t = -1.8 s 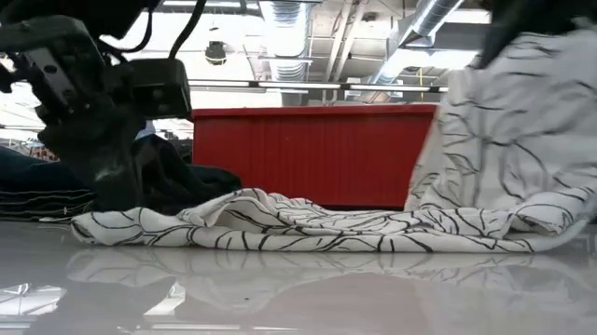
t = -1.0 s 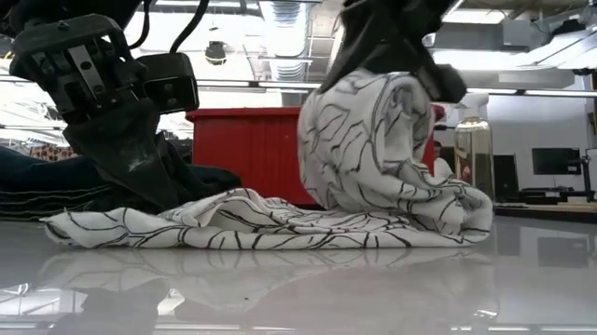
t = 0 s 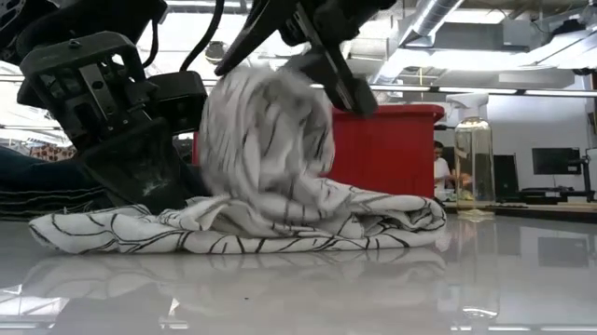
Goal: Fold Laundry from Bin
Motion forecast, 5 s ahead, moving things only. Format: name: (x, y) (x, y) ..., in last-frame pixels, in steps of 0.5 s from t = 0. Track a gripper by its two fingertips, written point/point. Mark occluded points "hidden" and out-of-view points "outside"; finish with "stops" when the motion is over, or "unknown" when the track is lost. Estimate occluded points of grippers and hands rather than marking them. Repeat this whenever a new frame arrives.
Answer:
white garment with black line pattern: (257, 184) (214, 202) (213, 206) (217, 205) (221, 205) (230, 203) (235, 202) (240, 182) (242, 115) (211, 63) (136, 48)
robot's left gripper: (187, 228)/(187, 228) (107, 203)/(107, 203) (123, 66)/(123, 66) (161, 71)/(161, 71) (116, 211)/(116, 211) (134, 231)/(134, 231) (151, 229)/(151, 229) (169, 71)/(169, 71) outside outside outside
robot's right gripper: (223, 71)/(241, 95) (229, 78)/(266, 123) (285, 147)/(322, 172) (322, 179)/(357, 193) (337, 203)/(372, 216) (319, 225)/(350, 246) (322, 233)/(325, 235) (307, 164)/(310, 166) (281, 62)/(283, 66) outside outside

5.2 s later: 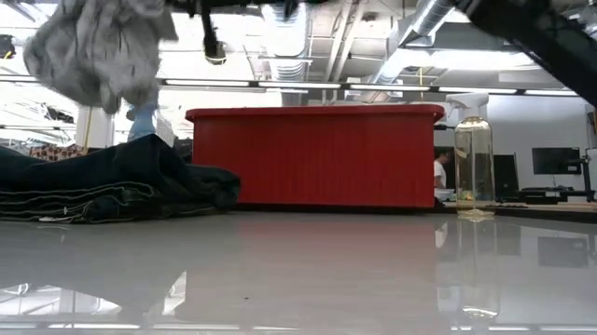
white garment with black line pattern: (101, 48) (129, 84) (145, 84) (172, 105) (157, 73) (152, 73) (145, 78) (114, 102) (98, 144) (104, 154) (111, 155)
robot's left gripper: outside outside outside outside (179, 60)/(179, 60) (192, 65)/(192, 65) (161, 89)/(161, 89) (121, 99)/(121, 99) (85, 162)/(85, 162) (68, 163)/(68, 163) (120, 93)/(120, 93)
robot's right gripper: outside (151, 27)/(151, 30) (157, 17)/(157, 20) (183, 43)/(184, 45) (186, 21)/(186, 24) (180, 14)/(180, 16) (177, 18)/(177, 21) (154, 67)/(154, 69) (146, 119)/(147, 121) (156, 147)/(158, 150) (184, 139)/(186, 141)

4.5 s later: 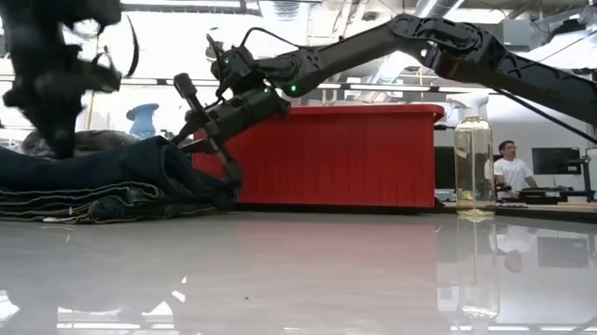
white garment with black line pattern: (104, 154) (111, 155) (118, 157) (119, 157) stops
robot's left gripper: (68, 163)/(68, 163) (120, 93)/(120, 93) (115, 134)/(115, 134) (96, 173)/(96, 173) (136, 109)/(136, 109) (149, 124)/(149, 124) (139, 155)/(139, 155) (157, 65)/(157, 65) outside (211, 10)/(211, 10) (274, 51)/(274, 50)
robot's right gripper: (156, 147)/(158, 150) (184, 139)/(186, 141) (187, 147)/(200, 161) (213, 145)/(228, 160) (182, 94)/(182, 94) (169, 118)/(169, 119) (185, 177)/(185, 177) (185, 105)/(186, 107) (252, 50)/(252, 51) (283, 119)/(284, 120) (283, 133)/(283, 133)

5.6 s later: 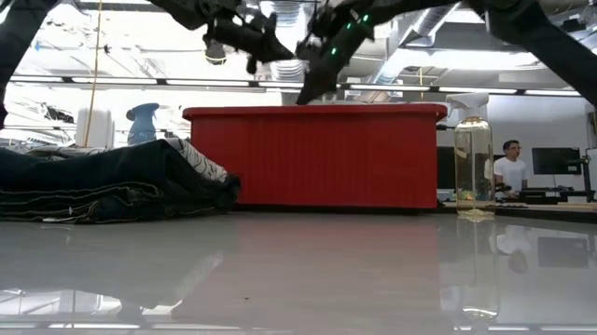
robot's left gripper: (294, 60)/(295, 58) (283, 72)/(285, 71) (292, 74)/(294, 72) (301, 110)/(303, 109) (300, 123)/(301, 123) (296, 131)/(297, 131) (307, 109)/(307, 109) (307, 90)/(309, 88) (293, 111)/(297, 108) (291, 129)/(294, 125) (275, 129)/(280, 129)
robot's right gripper: (297, 110)/(298, 110) (327, 55)/(327, 55) (352, 27)/(353, 27) (378, 1)/(378, 2) outside outside outside outside (404, 28)/(404, 29) (401, 53)/(402, 53) (368, 85)/(369, 85)

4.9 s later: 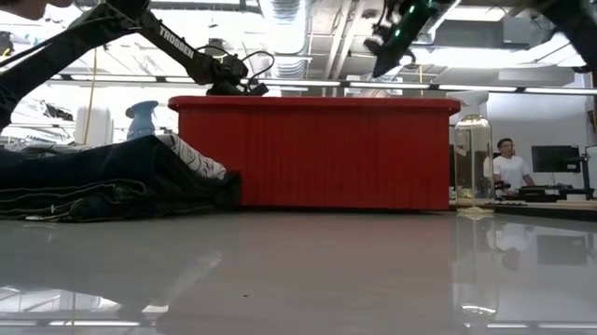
white garment with black line pattern: (120, 155) (119, 152) (119, 152) (120, 157) (120, 157) (120, 157) (120, 157) (120, 158) (120, 160) (126, 162) (157, 162)
folded dark blue jeans: (103, 184) (102, 181) (102, 180) (103, 186) (103, 186) (103, 186) (103, 186) (103, 186) (103, 186) (108, 188) (132, 188)
robot's left gripper: (279, 131)/(284, 129) (265, 127)/(270, 129) (272, 102)/(278, 102) (259, 7)/(259, 2) outside (190, 56)/(192, 51) (172, 110)/(172, 110) (150, 148)/(150, 148) (118, 186)/(118, 186) (127, 207)/(127, 207) (163, 211)/(163, 211)
robot's right gripper: (374, 77)/(375, 77) (360, 111)/(361, 112) (355, 97)/(356, 97) (365, 17)/(365, 18) outside outside outside outside outside outside outside

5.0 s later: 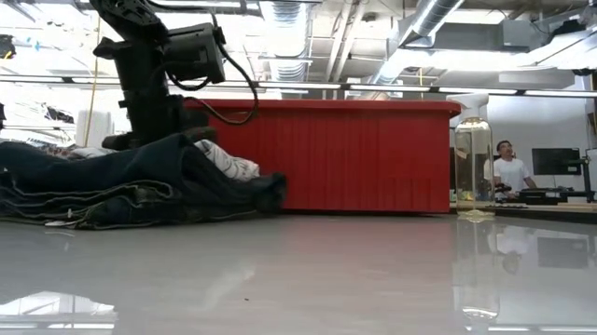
white garment with black line pattern: (157, 162) (198, 158) (239, 153) (267, 150) (275, 147) (281, 146) stops
folded dark blue jeans: (132, 188) (171, 187) (210, 185) (235, 184) (239, 183) stops
robot's left gripper: (163, 211)/(163, 211) (221, 203)/(221, 203) (260, 182)/(260, 182) (262, 183)/(262, 183) (265, 179)/(265, 179) (296, 112)/(296, 112) (272, 130)/(274, 127) (215, 128)/(220, 120) (206, 129)/(213, 118) (222, 124)/(227, 120) (228, 133)/(228, 133)
robot's right gripper: outside outside outside outside outside outside outside outside (407, 66)/(415, 73) (361, 110)/(361, 110) (360, 129)/(360, 129)

